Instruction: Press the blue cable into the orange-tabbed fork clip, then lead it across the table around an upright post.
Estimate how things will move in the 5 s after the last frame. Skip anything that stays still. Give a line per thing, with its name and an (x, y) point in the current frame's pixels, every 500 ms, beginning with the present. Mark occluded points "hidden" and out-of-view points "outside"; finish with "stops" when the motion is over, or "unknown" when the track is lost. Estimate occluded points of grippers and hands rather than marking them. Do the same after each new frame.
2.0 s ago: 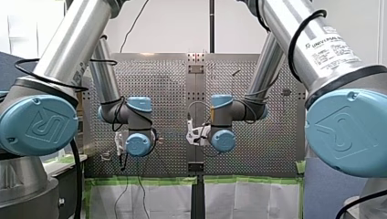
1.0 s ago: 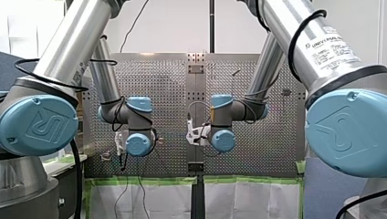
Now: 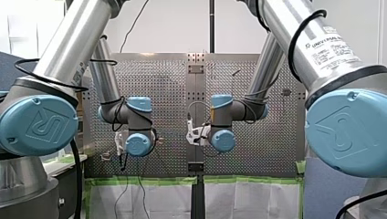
blue cable: (138, 168) (138, 168) (138, 168) (138, 168) (137, 170) (137, 172) (136, 173) (136, 175) (139, 173) (134, 174) (128, 177)
robot's left gripper: (152, 134) (152, 134) (152, 134) (152, 134) (152, 134) (152, 134) (150, 149) (150, 153) (150, 138) (145, 145) (136, 150)
robot's right gripper: (207, 129) (208, 129) (208, 129) (208, 129) (205, 140) (206, 147) (206, 147) (205, 144) (207, 127) (199, 129) (199, 143)

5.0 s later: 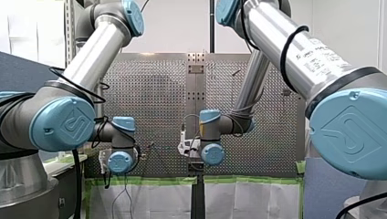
robot's left gripper: (136, 150) (128, 146) (131, 148) (134, 160) (138, 159) (137, 158) (139, 152) (138, 150) (139, 153) (137, 154) (137, 150)
robot's right gripper: (199, 143) (196, 149) (196, 154) (194, 150) (196, 150) (197, 149) (199, 149) stops

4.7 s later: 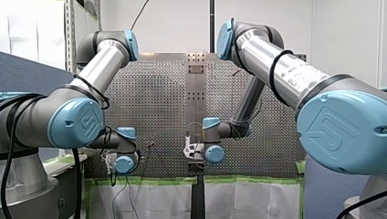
blue cable: (128, 178) (131, 177) (132, 176) (131, 176) (131, 176) (131, 175) (130, 176) (133, 176) (139, 176) (142, 176) (142, 173)
robot's left gripper: (137, 153) (139, 148) (138, 147) (139, 151) (138, 150) (138, 150) (133, 154) (135, 154) (138, 159) (144, 160) (143, 153)

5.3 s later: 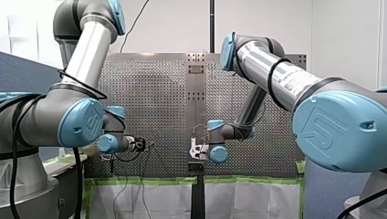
robot's left gripper: (145, 144) (143, 142) (144, 145) (145, 147) (145, 148) (141, 151) (140, 151) (141, 151) (143, 151) (150, 147) (159, 142)

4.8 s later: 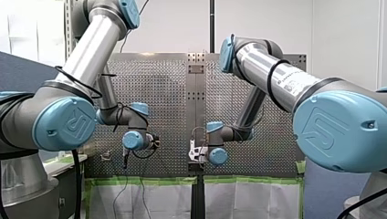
blue cable: (141, 171) (141, 171) (141, 171) (141, 171) (141, 171) (141, 171) (141, 171) (141, 171) (143, 169) (144, 167) (145, 162)
robot's left gripper: (156, 142) (158, 143) (157, 149) (158, 147) (160, 150) (159, 146) (159, 147) (157, 147) (157, 146) (165, 135) (170, 125)
robot's right gripper: (205, 151) (205, 151) (205, 151) (204, 151) (204, 151) (204, 151) (204, 150) (204, 150) (204, 149) (204, 140) (205, 126)

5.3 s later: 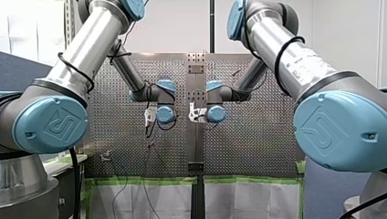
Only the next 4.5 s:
blue cable: (145, 159) (148, 151) (149, 148) (150, 146) (151, 143) (151, 142) (152, 141) (153, 140) (155, 138) (156, 136)
robot's left gripper: (173, 115) (175, 95) (178, 84) (181, 76) (186, 67) (192, 59) (201, 62) (209, 69) (216, 75) (219, 65)
robot's right gripper: (205, 116) (207, 95) (209, 77) (212, 68) (219, 61) (228, 58) (236, 55) (244, 54) (250, 54) (256, 56)

